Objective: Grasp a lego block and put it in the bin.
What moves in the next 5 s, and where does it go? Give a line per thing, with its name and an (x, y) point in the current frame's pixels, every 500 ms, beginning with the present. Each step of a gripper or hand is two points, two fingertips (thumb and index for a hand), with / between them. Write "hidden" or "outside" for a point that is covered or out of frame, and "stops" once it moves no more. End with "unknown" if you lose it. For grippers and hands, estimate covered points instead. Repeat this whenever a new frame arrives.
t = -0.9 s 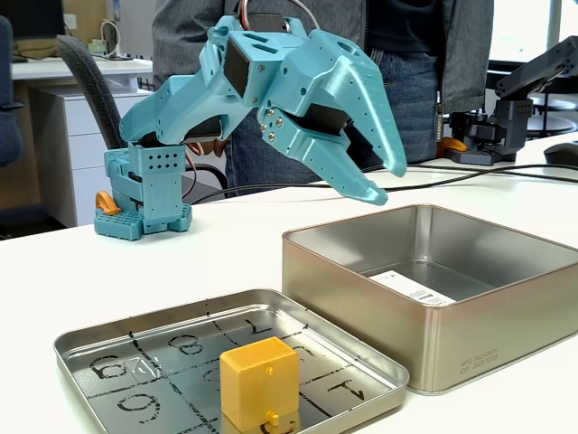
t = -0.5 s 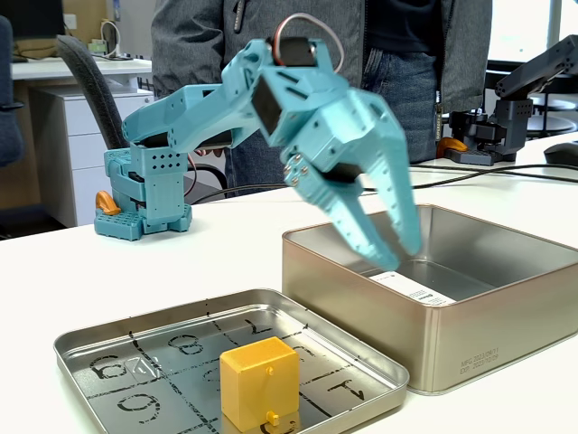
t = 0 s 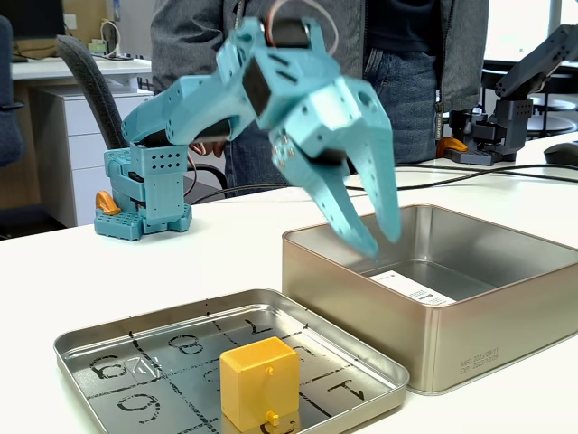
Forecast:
yellow lego block: (259, 383) (259, 383) (259, 383) (259, 383) (260, 379) (262, 373) (269, 287) (397, 163) (431, 202) (434, 283) (434, 283)
teal robot gripper: (374, 254)/(395, 240) (303, 219)/(358, 186) (261, 305)/(322, 279) (237, 359)/(299, 348) (239, 373)/(290, 374) (251, 373)/(285, 382) (258, 289)/(293, 294) (386, 184)/(430, 169) (402, 213)/(465, 193) (383, 275)/(466, 256) (366, 264)/(423, 243)
human hand: (219, 156)/(206, 154) (220, 158)/(207, 156) outside outside outside outside outside (220, 161)/(207, 160) (221, 161)/(208, 160) (222, 162)/(209, 160) (346, 129)/(344, 130)

